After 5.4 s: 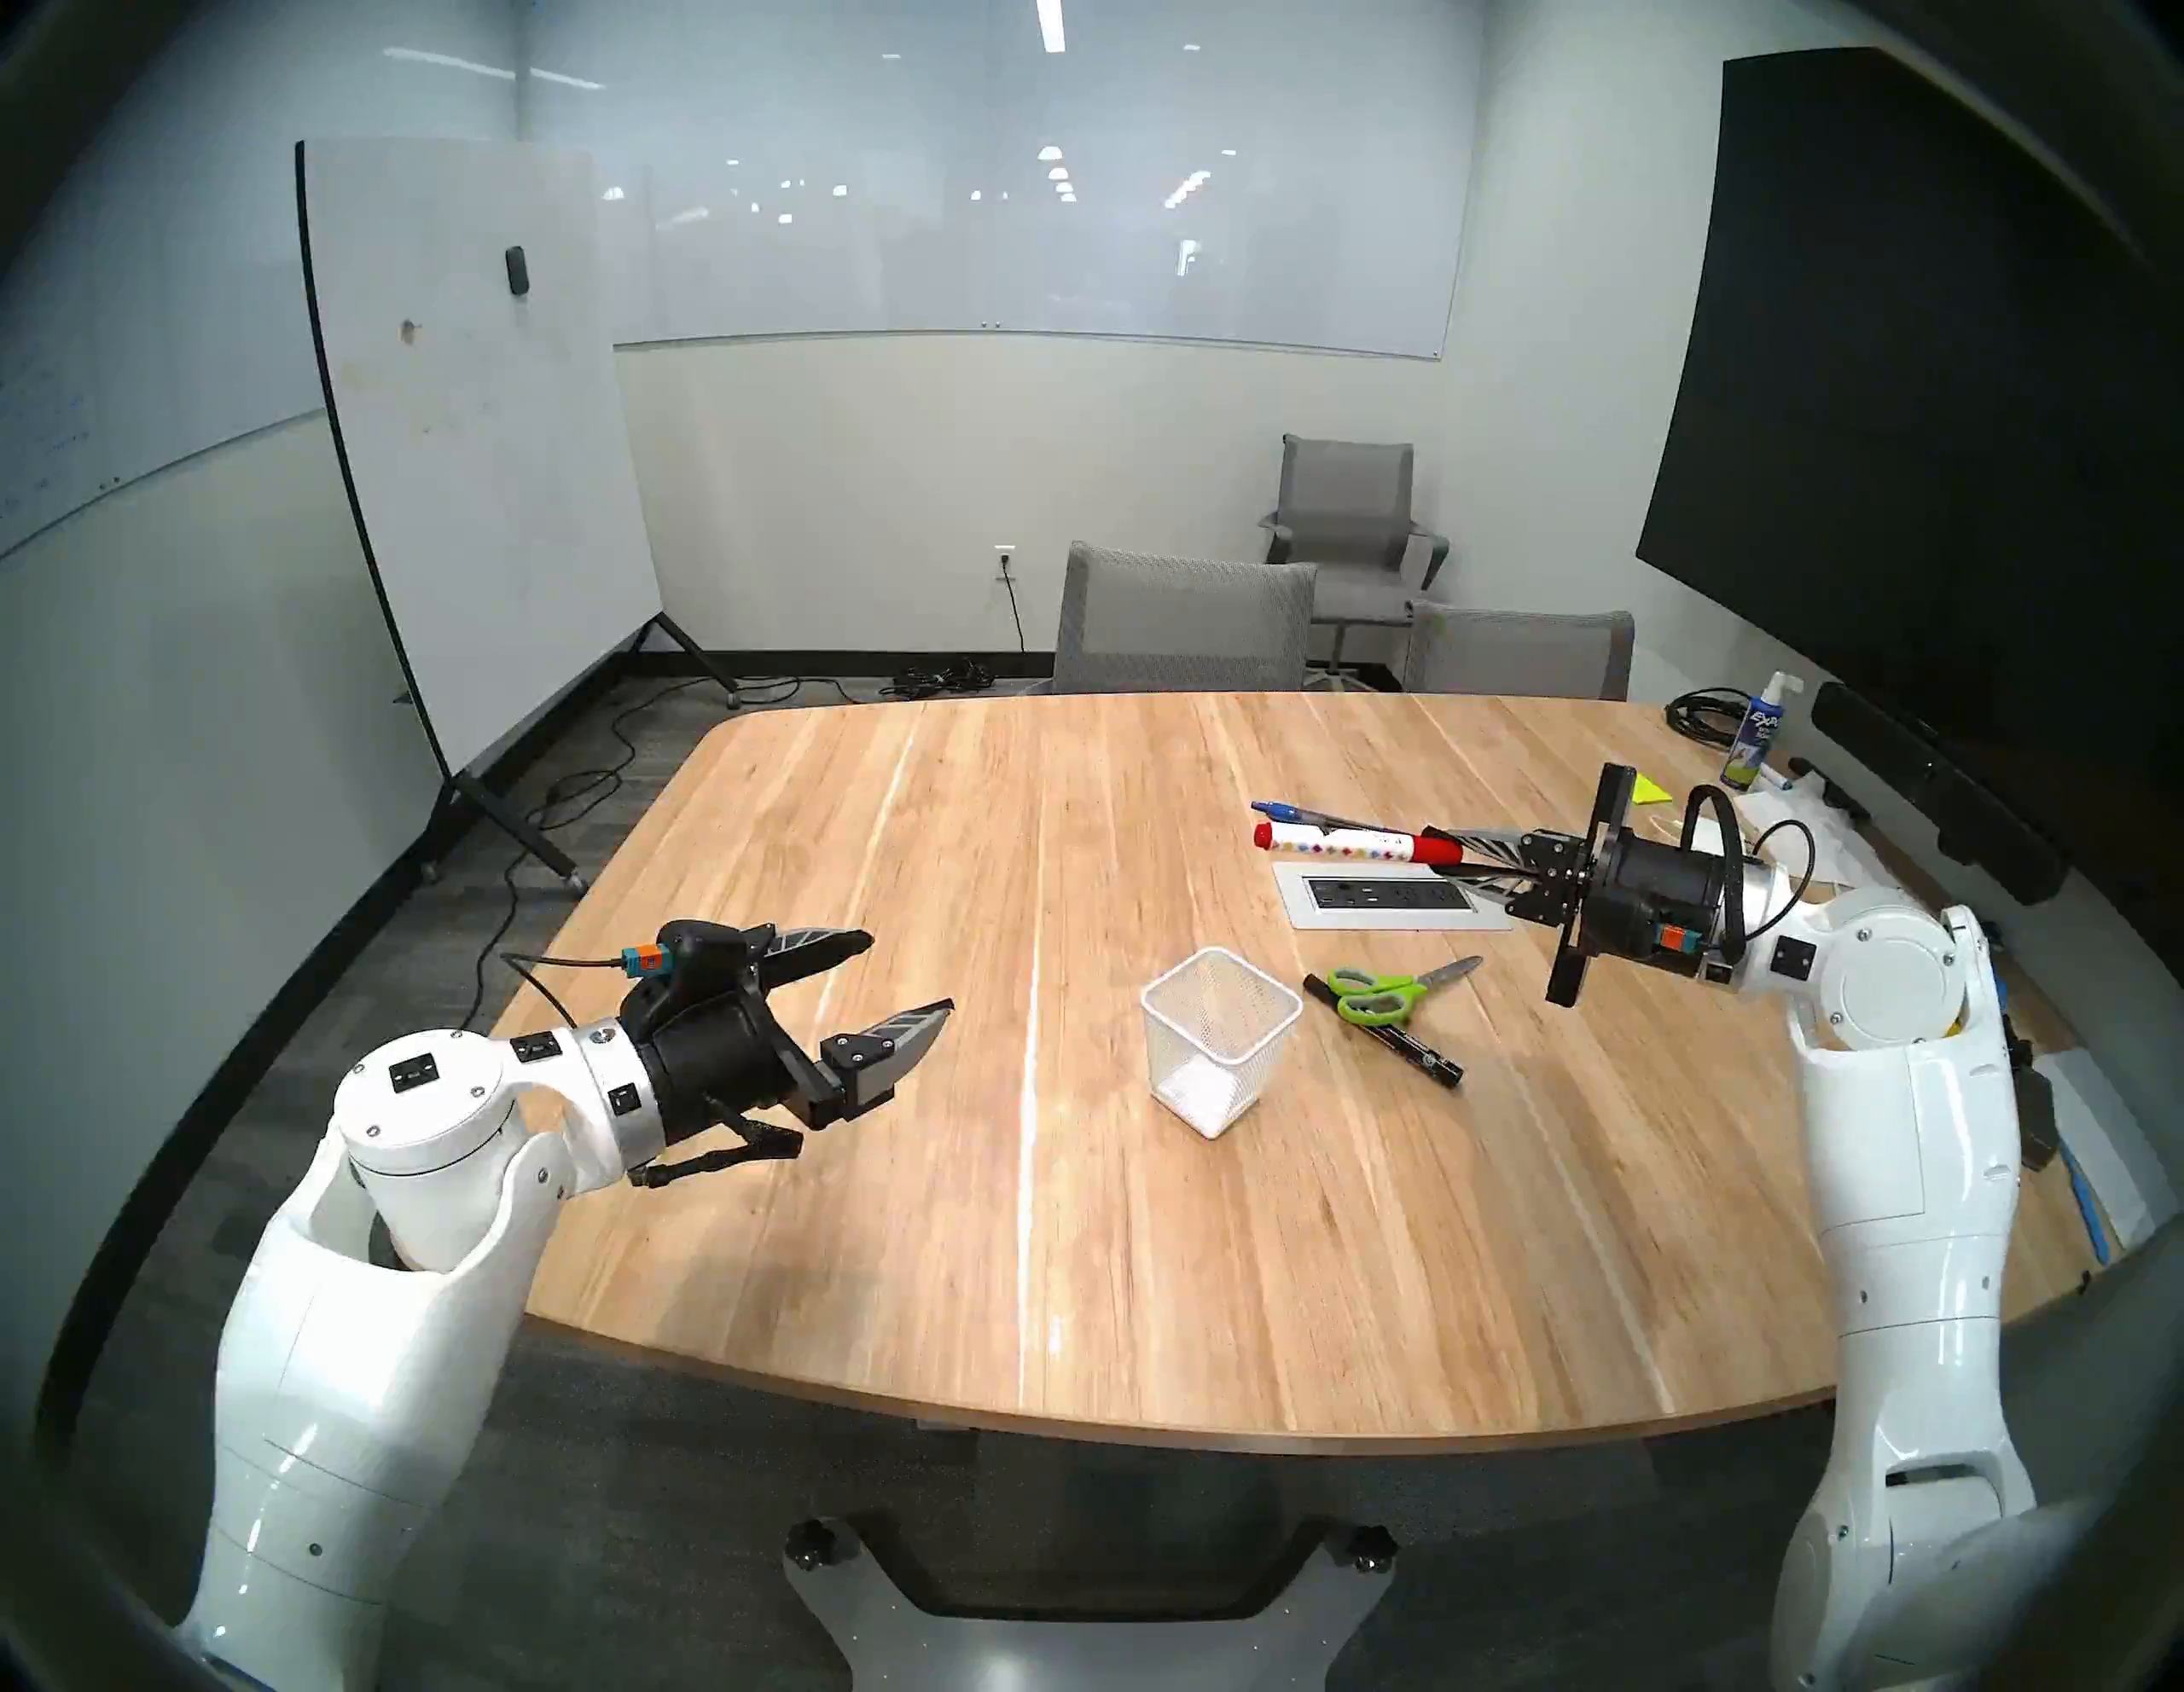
red-capped white marker: (1358, 843) (1342, 868) (1334, 884) (1316, 895) (1287, 907) (1289, 924) (1284, 933) (1260, 939) (1241, 939) stops
blue ballpoint pen: (1351, 826) (1336, 851) (1327, 865) (1311, 873) (1283, 884) (1285, 898) (1278, 906) (1256, 910) (1237, 907) stops
robot's right gripper: (1436, 843)/(1435, 850) (1420, 862)/(1419, 869) (1415, 874)/(1414, 881) (1399, 876)/(1398, 884) (1367, 884)/(1366, 890) (1366, 890)/(1366, 897) (1361, 898)/(1361, 905) (1333, 906)/(1333, 912) (1314, 898)/(1314, 904) stops

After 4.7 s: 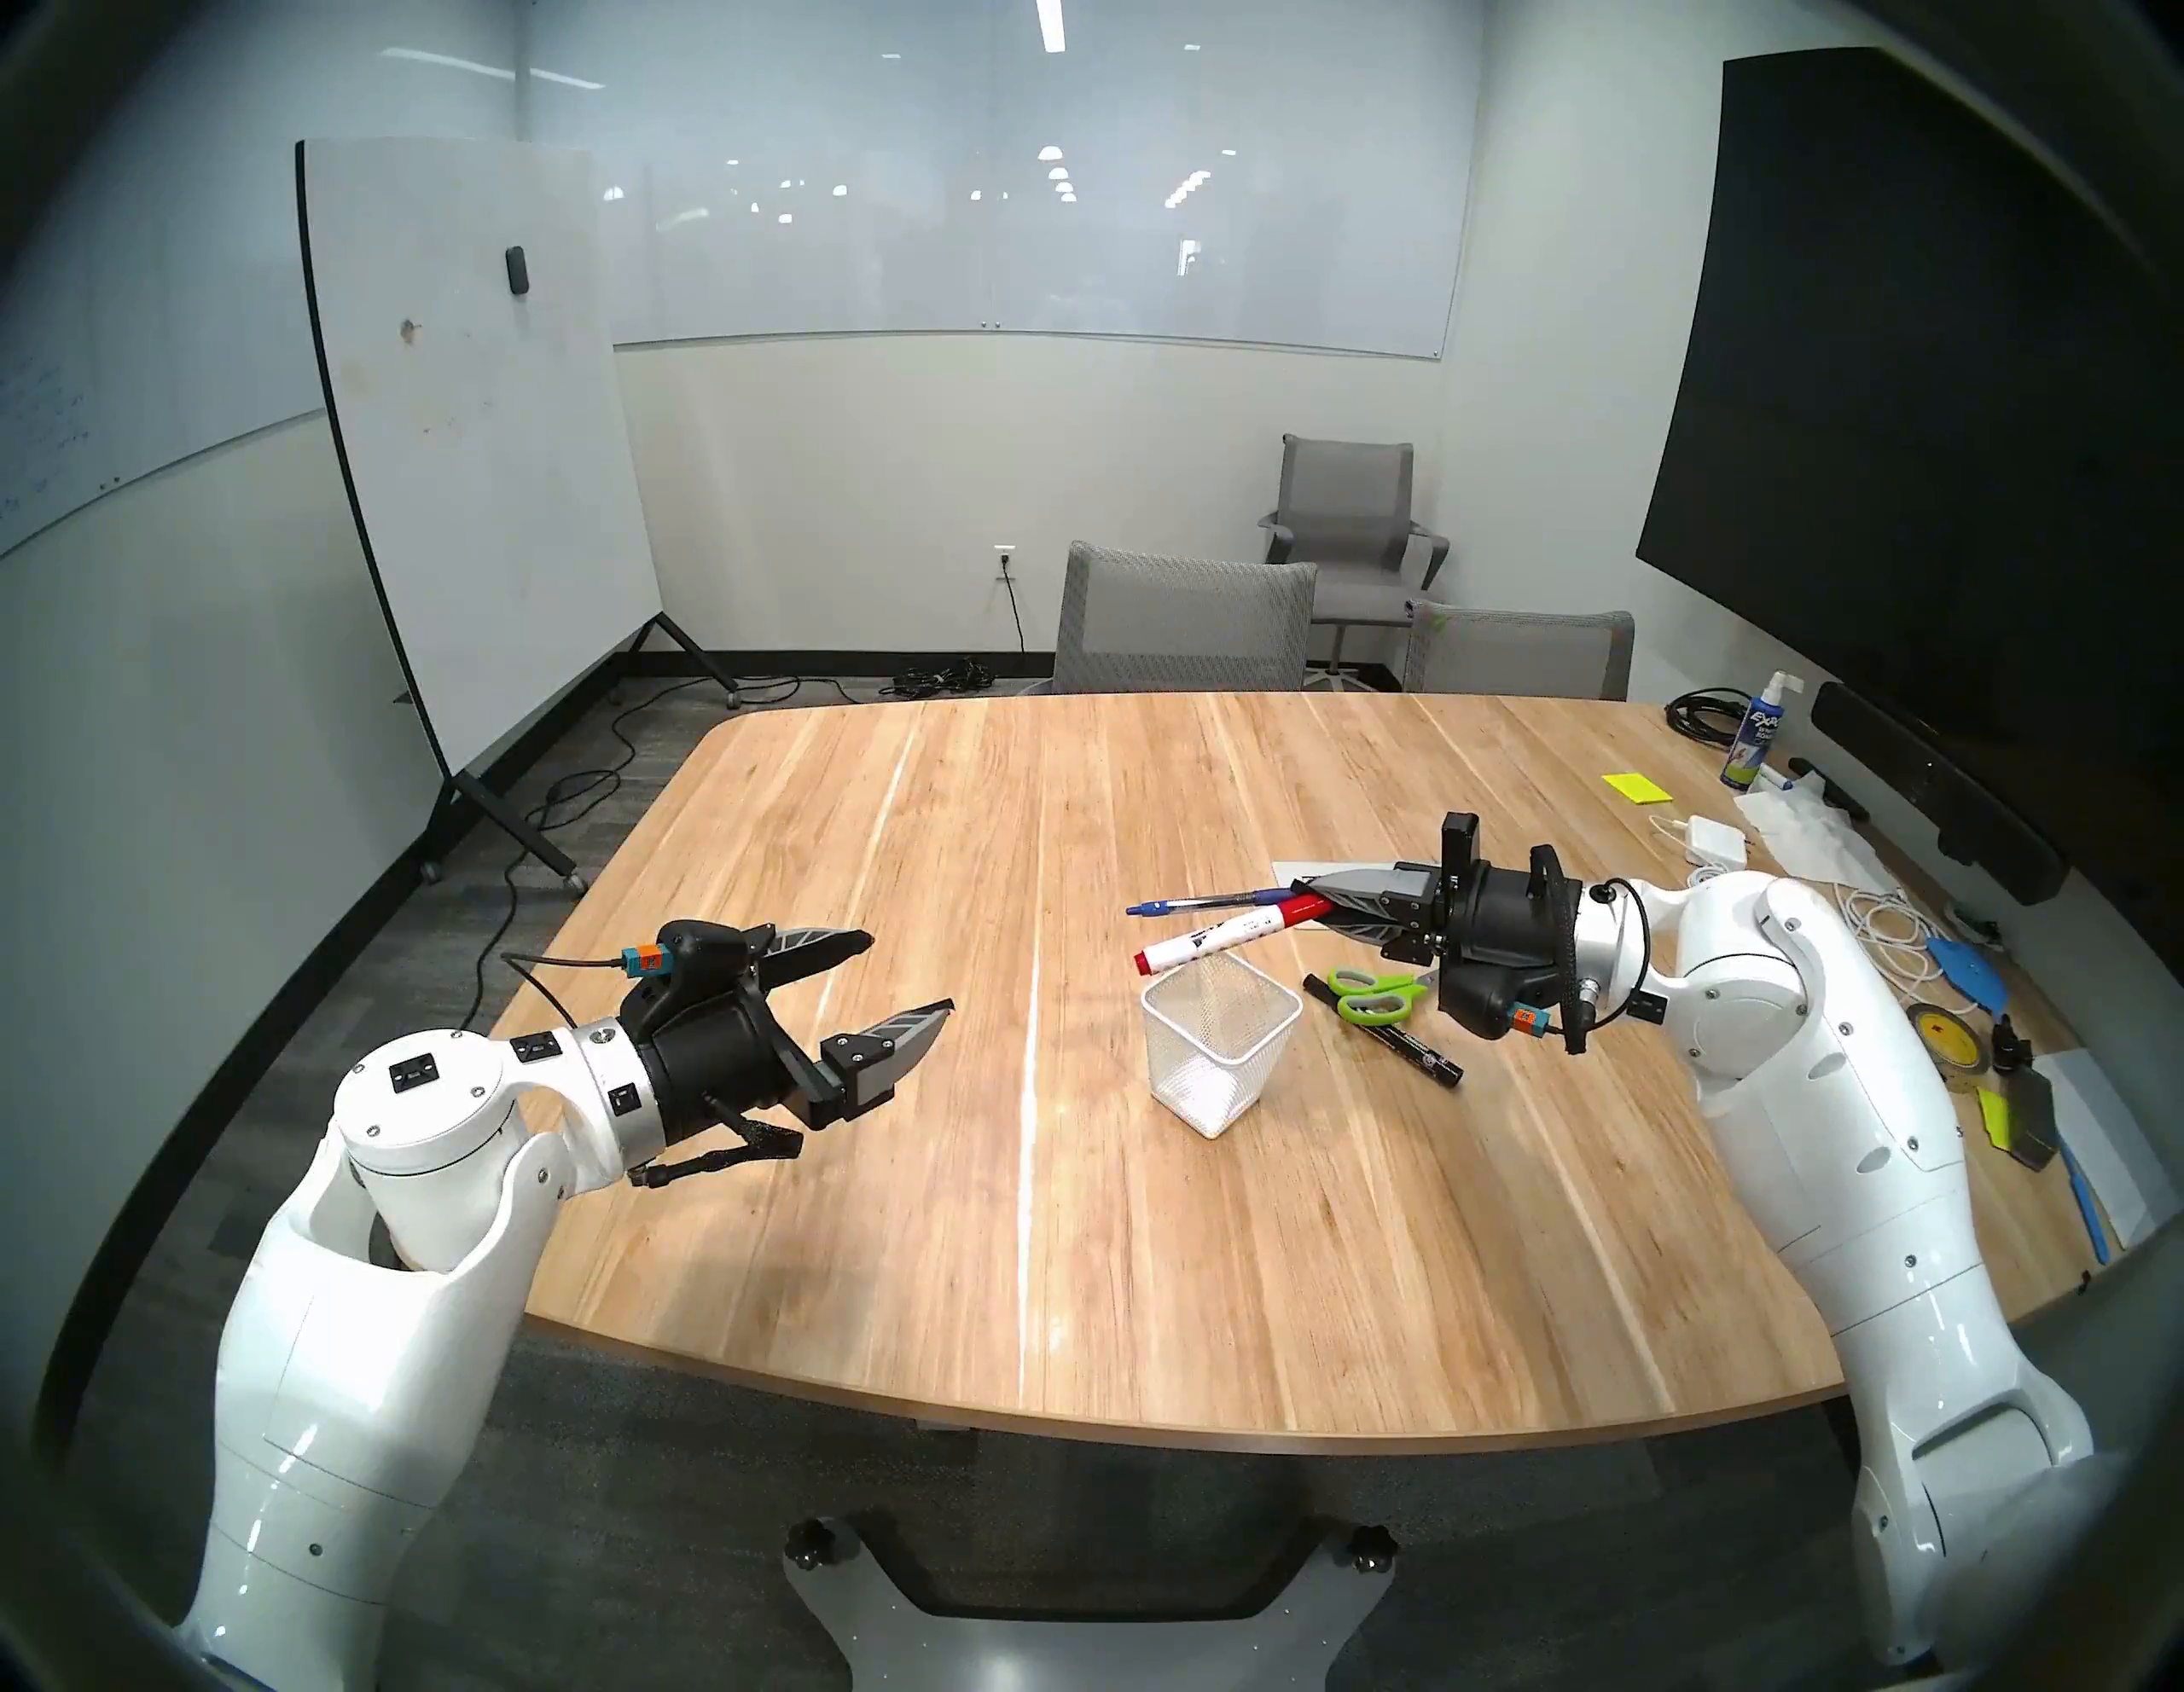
red-capped white marker: (1232, 935) (1234, 930) (1227, 931) (1186, 948) (1232, 894) (1269, 905) (1282, 916) (1291, 942) (1293, 953) (1283, 963) (1266, 967)
blue ballpoint pen: (1228, 897) (1231, 895) (1223, 894) (1179, 911) (1225, 860) (1265, 868) (1278, 881) (1285, 908) (1287, 919) (1274, 927) (1256, 933)
robot's right gripper: (1308, 887)/(1308, 893) (1311, 882)/(1311, 887) (1309, 880)/(1310, 885) (1249, 898)/(1251, 903) (1309, 838)/(1311, 843) (1350, 838)/(1352, 842) (1345, 857)/(1347, 861) (1357, 872)/(1359, 876) (1352, 886)/(1355, 889) (1342, 885)/(1345, 888) (1313, 897)/(1317, 899)

